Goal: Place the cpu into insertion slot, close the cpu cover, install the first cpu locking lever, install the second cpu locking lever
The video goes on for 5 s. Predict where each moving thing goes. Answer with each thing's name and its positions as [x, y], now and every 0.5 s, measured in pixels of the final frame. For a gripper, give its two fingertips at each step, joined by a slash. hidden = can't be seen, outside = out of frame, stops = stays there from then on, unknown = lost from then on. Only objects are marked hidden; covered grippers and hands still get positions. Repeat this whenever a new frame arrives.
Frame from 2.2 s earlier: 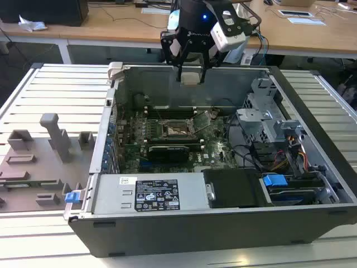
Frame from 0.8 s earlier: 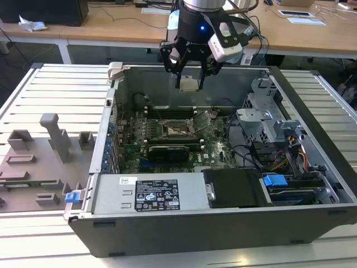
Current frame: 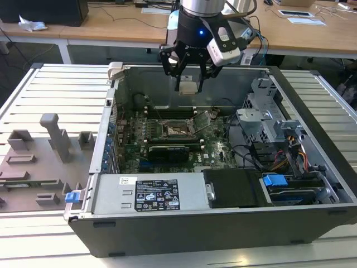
silver CPU chip: [188, 88] [187, 88] [186, 89] [186, 90] [184, 91] [184, 92] [183, 93] [182, 94] [181, 95] [180, 96] [179, 98]
gripper: [198, 91]/[179, 90] [197, 91]/[178, 91] [196, 92]/[177, 91] [195, 92]/[176, 92] [194, 93]/[175, 93] [193, 94]/[175, 93] [192, 95]/[174, 95] [192, 97]/[173, 96] [191, 98]/[172, 97] stops

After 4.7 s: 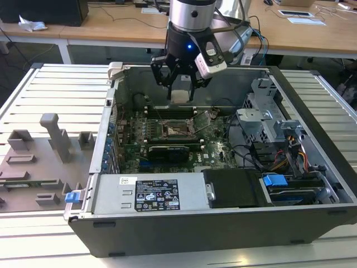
silver CPU chip: [180, 97] [179, 98] [178, 99] [178, 102] [177, 104] stops
gripper: [189, 99]/[171, 99] [188, 100]/[170, 100] [188, 102]/[170, 101] [187, 104]/[169, 104] [187, 107]/[169, 106] stops

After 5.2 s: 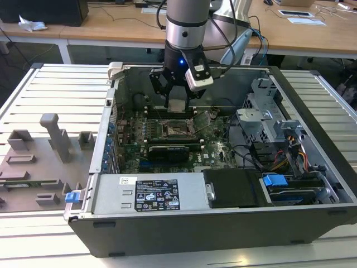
gripper: [186, 109]/[169, 107] [186, 109]/[169, 106] [186, 110]/[170, 106] [187, 110]/[171, 105] [187, 111]/[171, 105] [187, 111]/[172, 105] [187, 112]/[172, 105] [187, 112]/[173, 104] stops

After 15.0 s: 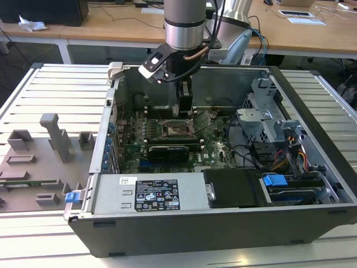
silver CPU chip: [182, 111] [182, 112] [182, 112] [182, 113] [182, 113] [182, 114] [182, 115] [181, 116] [181, 118] [180, 120] [179, 123]
gripper: [183, 118]/[181, 107] [183, 119]/[181, 108] [183, 120]/[181, 109] [183, 121]/[181, 110] [183, 121]/[181, 110] [183, 122]/[181, 110] [183, 122]/[181, 111] [183, 124]/[181, 113] [182, 125]/[180, 114] [180, 127]/[178, 115] [179, 130]/[177, 119]

